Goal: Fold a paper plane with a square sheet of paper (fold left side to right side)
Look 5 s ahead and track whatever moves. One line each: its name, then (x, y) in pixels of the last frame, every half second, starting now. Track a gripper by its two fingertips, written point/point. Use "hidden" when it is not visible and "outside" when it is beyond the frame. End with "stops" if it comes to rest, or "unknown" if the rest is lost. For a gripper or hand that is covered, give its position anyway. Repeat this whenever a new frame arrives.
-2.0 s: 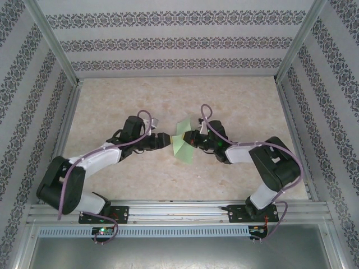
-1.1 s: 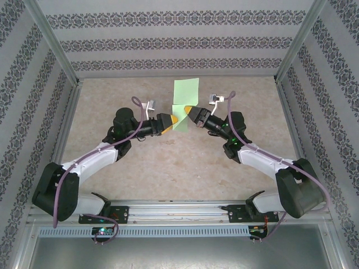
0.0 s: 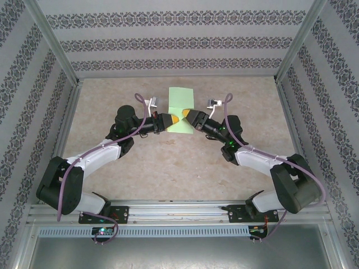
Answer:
light green paper sheet: (181, 110) (177, 119) (179, 124) (169, 140) (167, 155) (174, 156) stops
robot's left gripper: (178, 120)/(178, 120) (175, 126)/(175, 126) (170, 139)/(170, 139) (156, 144)/(156, 144) (165, 162)/(170, 165) (179, 164)/(190, 167) (167, 143)/(176, 142) (159, 143)/(164, 140) (159, 146)/(164, 143) (158, 156)/(163, 154) (160, 160)/(164, 158)
robot's right gripper: (184, 111)/(185, 112) (202, 120)/(207, 122) (222, 130)/(231, 133) (227, 131)/(236, 135) (226, 132)/(235, 136) (223, 135)/(232, 139) (209, 143)/(213, 145) (182, 151)/(182, 152) (180, 155)/(181, 155) stops

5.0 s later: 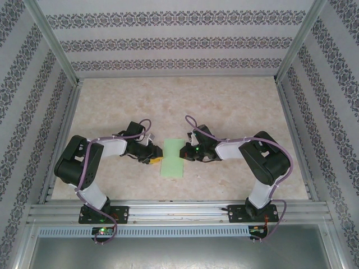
robot's left gripper: (160, 160)/(164, 158) (163, 161)/(165, 160) (164, 161)/(165, 161) (165, 161)/(165, 161) (166, 161)/(166, 161) (166, 161)/(166, 161) (166, 161)/(166, 161) (164, 163)/(167, 161) (162, 152)/(164, 151) (170, 149)/(170, 149) (171, 153)/(171, 153)
robot's right gripper: (180, 156)/(180, 156) (180, 156)/(180, 156) (180, 156)/(181, 156) (182, 144)/(188, 143) (173, 177)/(181, 165) (166, 181)/(173, 166) (165, 173)/(168, 166) (167, 171)/(167, 171) stops

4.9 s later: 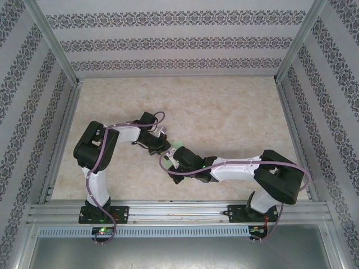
robot's left gripper: (171, 153)/(171, 153) (171, 153)/(171, 153) (171, 153)/(171, 153) (171, 153)/(171, 153) (171, 153)/(171, 153) (171, 153)/(171, 153) (171, 153)/(171, 153) (171, 153)/(171, 153) (169, 144)/(171, 143) (162, 154)/(162, 154) (170, 161)/(170, 161)
robot's right gripper: (169, 171)/(169, 171) (174, 166)/(175, 166) (177, 164)/(177, 164) stops

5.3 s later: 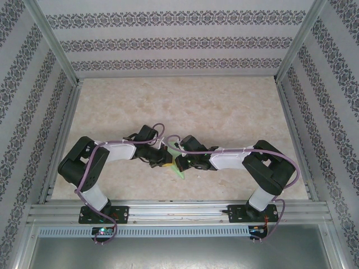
robot's right gripper: (177, 163)/(178, 163) (177, 163)/(178, 163) (177, 163)/(178, 163) (177, 162)/(178, 162) (180, 156)/(185, 155) (179, 168)/(180, 168) (178, 173)/(178, 173) (178, 175)/(178, 175) (179, 177)/(179, 177) stops

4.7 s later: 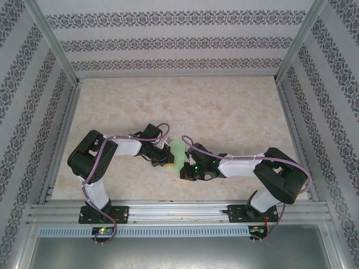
robot's left gripper: (174, 164)/(174, 164) (173, 159)/(173, 159) (177, 167)/(177, 167) (178, 168)/(178, 168) (178, 168)/(178, 168) (172, 160)/(172, 160) (167, 155)/(167, 155) (167, 149)/(167, 149) (177, 161)/(177, 161) stops
robot's right gripper: (181, 177)/(181, 177) (180, 177)/(180, 177) (181, 176)/(181, 176) (181, 176)/(181, 176) (182, 176)/(182, 176) (183, 175)/(183, 175) (183, 175)/(183, 175) (185, 175)/(185, 175) (185, 175)/(185, 175) (186, 174)/(186, 174) (180, 168)/(180, 168)

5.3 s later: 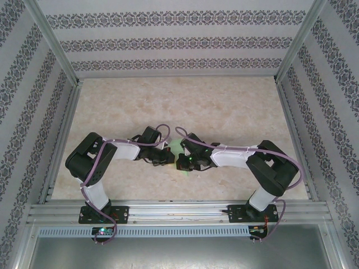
robot's left gripper: (175, 163)/(175, 163) (175, 162)/(175, 162) (175, 163)/(175, 163) (175, 162)/(176, 162) (168, 143)/(174, 142) (156, 146)/(162, 144) (154, 146)/(161, 143) (159, 143)/(165, 139) (165, 144)/(169, 142) (168, 143)/(168, 143) (169, 141)/(169, 141)
robot's right gripper: (178, 167)/(178, 168) (178, 169)/(178, 169) (185, 175)/(185, 175) (193, 167)/(196, 167) (190, 153)/(196, 153) (180, 155)/(185, 154) (181, 156)/(181, 156) (185, 152)/(185, 152) (186, 151)/(187, 151) (187, 149)/(193, 148) (180, 162)/(189, 157)

